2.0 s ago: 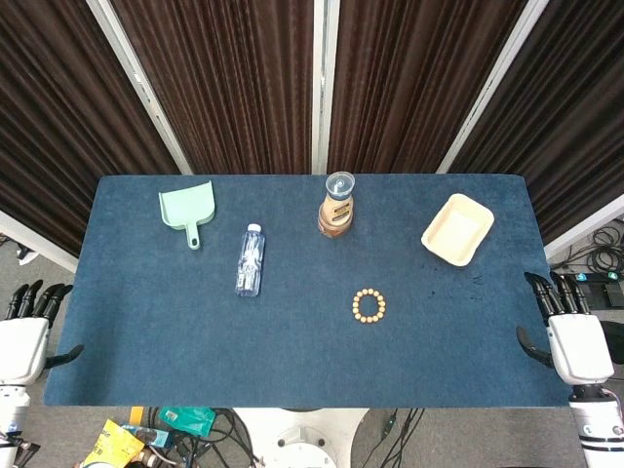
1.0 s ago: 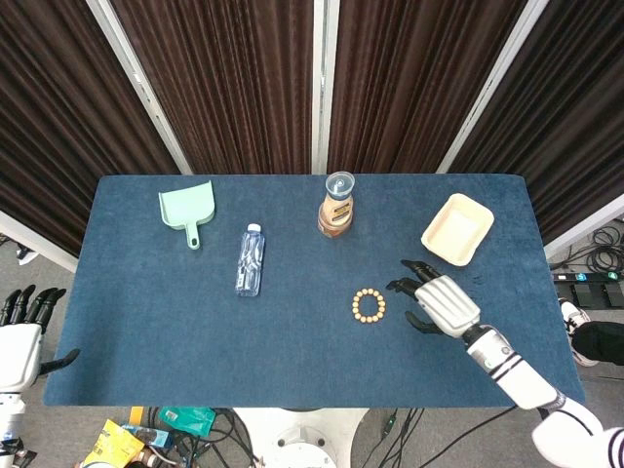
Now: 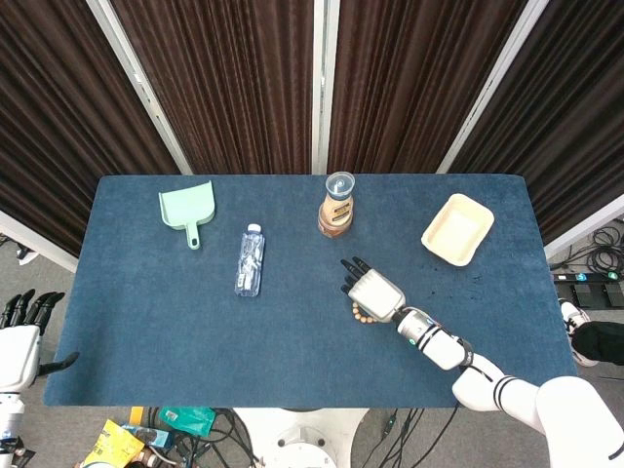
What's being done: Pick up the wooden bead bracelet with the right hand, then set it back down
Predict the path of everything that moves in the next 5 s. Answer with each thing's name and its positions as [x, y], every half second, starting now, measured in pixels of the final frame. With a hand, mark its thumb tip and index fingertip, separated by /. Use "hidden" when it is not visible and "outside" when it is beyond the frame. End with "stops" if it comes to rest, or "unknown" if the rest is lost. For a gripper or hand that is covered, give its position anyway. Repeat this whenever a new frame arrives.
wooden bead bracelet: [369, 306] [367, 305] [368, 306] [377, 276] [395, 273] [385, 293] [400, 326] [401, 302] [382, 298] [370, 296] [372, 297]
left hand: [79, 353]/[64, 293] [79, 354]/[64, 295] [79, 356]/[64, 297] [82, 353]/[69, 293] [86, 351]/[75, 290] [88, 353]/[77, 292] [96, 353]/[88, 293] [99, 353]/[94, 293] [104, 353]/[99, 293] stops
right hand: [355, 298]/[342, 289] [352, 300]/[339, 292] [354, 299]/[344, 292] [381, 274]/[378, 265] [400, 267]/[397, 256] [390, 283]/[386, 271] [404, 311]/[403, 302] [410, 297]/[402, 295] [394, 290]/[384, 290] [376, 278]/[369, 283] [374, 279]/[357, 274]

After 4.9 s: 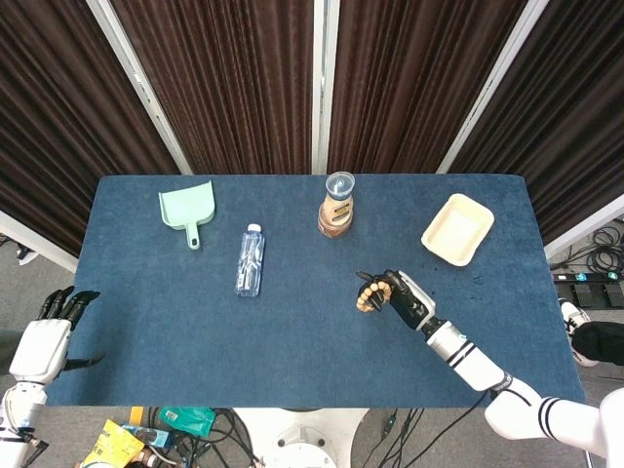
wooden bead bracelet: [373, 296] [369, 298] [366, 294] [358, 285] [361, 280] [364, 279] [364, 279] [364, 280] [365, 280] [364, 281] [370, 282]
right hand: [374, 278]/[357, 274] [372, 281]/[357, 275] [370, 278]/[356, 272] [371, 269]/[354, 270] [386, 269]/[355, 272] [380, 272]/[349, 275] [373, 274]/[346, 276] [371, 279]/[349, 277] [372, 279]/[355, 276] [375, 273]/[357, 276] [378, 275]/[358, 276]

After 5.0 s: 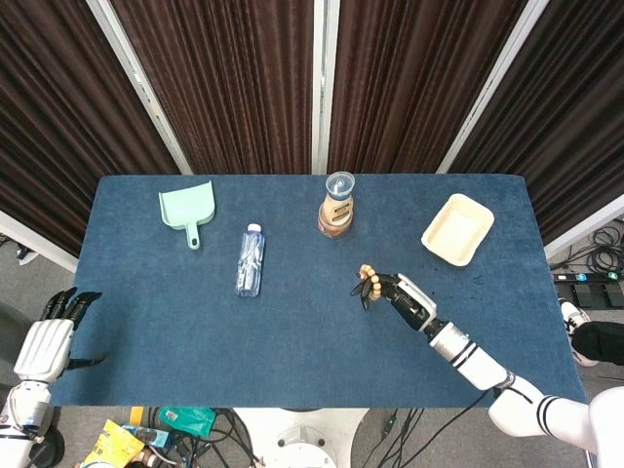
wooden bead bracelet: [370, 282] [376, 282] [382, 285] [382, 286] [382, 286] [383, 286] [384, 288] [383, 288] [386, 284] [377, 293] [366, 322]
right hand: [378, 275]/[358, 276] [385, 276]/[363, 276] [405, 277]/[368, 278] [396, 280]/[370, 282] [392, 281]/[371, 283] [392, 285]/[371, 281] [392, 287]/[371, 283] [391, 280]/[371, 284] [393, 277]/[375, 282] [386, 298]/[386, 273] [410, 300]/[408, 251]

